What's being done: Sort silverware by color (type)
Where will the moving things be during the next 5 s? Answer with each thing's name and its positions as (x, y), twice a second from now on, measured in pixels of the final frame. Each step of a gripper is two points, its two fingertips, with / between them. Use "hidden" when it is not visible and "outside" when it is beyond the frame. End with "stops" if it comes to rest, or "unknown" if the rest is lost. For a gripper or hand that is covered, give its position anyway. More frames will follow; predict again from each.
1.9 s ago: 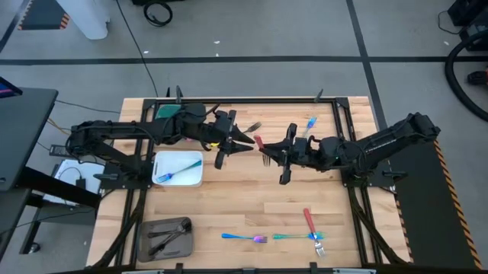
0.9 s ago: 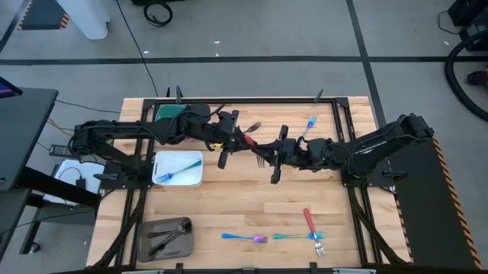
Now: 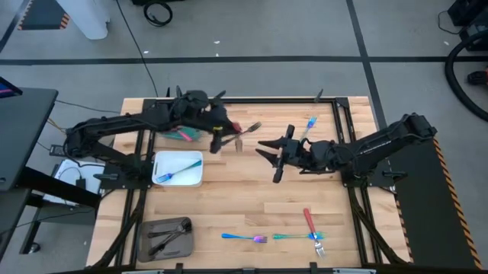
pink-handled fork: (237, 137) (204, 114) (196, 118) (188, 121) (185, 123) stops
robot's left gripper: (241, 131)/(241, 132) (210, 109)/(211, 110) (180, 107)/(181, 108) (181, 110)/(182, 113) (181, 110)/(182, 114) (187, 117)/(188, 122) (215, 158)/(215, 163) (232, 193)/(231, 198) (243, 217)/(241, 225) (252, 228)/(251, 236) (252, 233)/(252, 241)
robot's right gripper: (255, 149)/(258, 142) (256, 155)/(258, 148) (256, 155)/(258, 148) (256, 155)/(258, 148) (256, 155)/(258, 148) (256, 155)/(258, 148) (256, 155)/(258, 148) (258, 167)/(260, 160) (264, 183)/(265, 177) (267, 197)/(267, 190) (266, 203)/(266, 196)

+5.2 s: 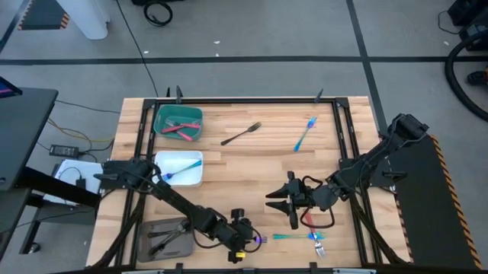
iridescent blue-purple fork: (245, 237) (245, 237) hidden hidden hidden hidden (178, 162) (180, 167) (182, 172) stops
robot's left gripper: (251, 234)/(250, 242) (250, 230)/(251, 236) (250, 232)/(250, 232) (232, 205)/(232, 206) (192, 163)/(193, 163) (177, 162)/(178, 163) (184, 166)/(184, 166) (189, 163)/(190, 166) (195, 160)/(196, 164) (219, 130)/(221, 134) (241, 123)/(243, 126)
robot's right gripper: (266, 204)/(266, 197) (266, 204)/(266, 198) (266, 206)/(266, 199) (264, 203)/(264, 196) (263, 188)/(264, 180) (264, 166)/(265, 159) (263, 155)/(265, 149) stops

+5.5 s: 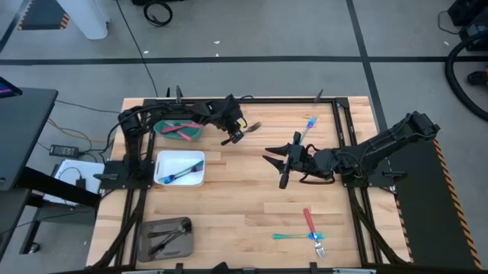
dark metal fork: (242, 133) (242, 133) (240, 133) (238, 134) (234, 139) (219, 163) (195, 202) (178, 226) (170, 232) stops
robot's left gripper: (238, 129)/(240, 132) (237, 135)/(239, 138) (236, 135)/(238, 138) (235, 138)/(235, 138) (233, 141)/(233, 141) (216, 160)/(216, 160) (187, 205)/(187, 205) (173, 229)/(173, 229) (169, 239)/(169, 239) (166, 243)/(167, 243) (163, 241)/(165, 245)
robot's right gripper: (263, 156)/(265, 149) (263, 156)/(265, 149) (263, 156)/(265, 149) (263, 156)/(265, 149) (263, 156)/(265, 149) (263, 157)/(266, 151) (263, 157)/(266, 150) (263, 162)/(265, 156) (266, 175)/(267, 168) (268, 182)/(269, 175) (269, 185)/(269, 178)

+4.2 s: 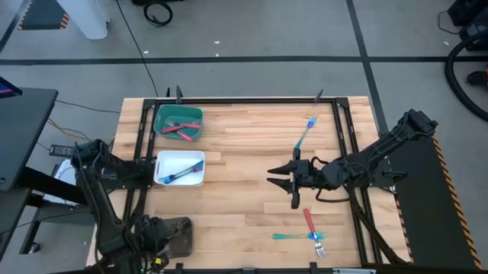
red-handled fork: (314, 232) (314, 232) (314, 232) (314, 232) (314, 232) (314, 232) (314, 232) (314, 231) (315, 230) (315, 228) (305, 225)
robot's left gripper: (166, 242)/(166, 243) (163, 243)/(164, 244) (165, 238)/(169, 243) (190, 230)/(192, 236) (230, 214)/(230, 221) (232, 197)/(232, 203) (234, 190)/(234, 196) stops
robot's right gripper: (267, 179)/(267, 171) (269, 185)/(269, 177) (269, 185)/(269, 178) (272, 192)/(272, 184) (278, 202)/(277, 194) (292, 206)/(294, 202) (306, 220)/(310, 217) (313, 229)/(317, 227) (313, 230)/(317, 227) (310, 218)/(312, 217) (302, 215)/(304, 213)

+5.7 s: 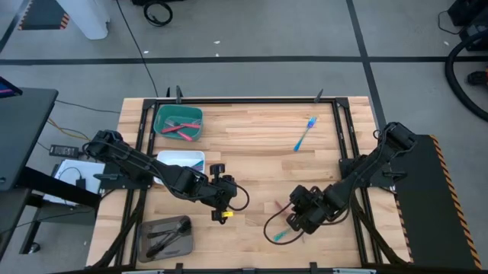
red-handled fork: (291, 221) (291, 221) (291, 221) (291, 221) (288, 214) (284, 209) (283, 214) (282, 218) (279, 214) (276, 210) (255, 187)
robot's left gripper: (233, 189)/(234, 195) (233, 189)/(234, 195) (233, 189)/(234, 195) (234, 189)/(234, 195) (234, 189)/(234, 195) (247, 192)/(247, 198) (270, 199)/(270, 206) (272, 209)/(270, 216) (274, 209)/(272, 217) (274, 207)/(273, 209) (271, 194)/(271, 196)
robot's right gripper: (293, 209)/(293, 209) (290, 215)/(292, 212) (285, 217)/(289, 213) (287, 219)/(290, 215) (284, 214)/(285, 213) (279, 198)/(279, 196) (278, 217)/(278, 215) (274, 216)/(274, 213) (272, 212)/(272, 209) (270, 208)/(271, 205) (271, 203)/(273, 194)

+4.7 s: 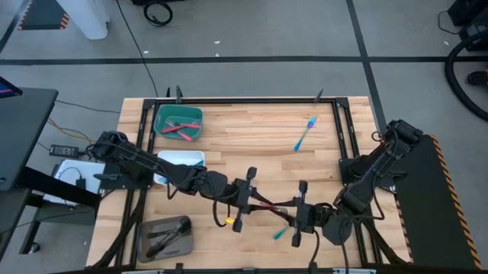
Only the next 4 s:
red-handled fork: (274, 208) (243, 174) hidden (184, 116) (183, 118) (182, 122) stops
robot's left gripper: (274, 205)/(274, 207) (262, 180)/(261, 182) (218, 130)/(218, 132) (185, 106)/(186, 108) (183, 107)/(183, 108) (184, 111)/(186, 114) (181, 113)/(184, 117) (195, 127)/(197, 131) (236, 163)/(237, 167)
robot's right gripper: (270, 209)/(271, 204) (271, 201)/(274, 192) (266, 198)/(269, 189) (266, 207)/(267, 198) (267, 211)/(268, 203) (267, 211)/(268, 203) (267, 211)/(268, 203) (267, 208)/(268, 199) (267, 207)/(268, 199)

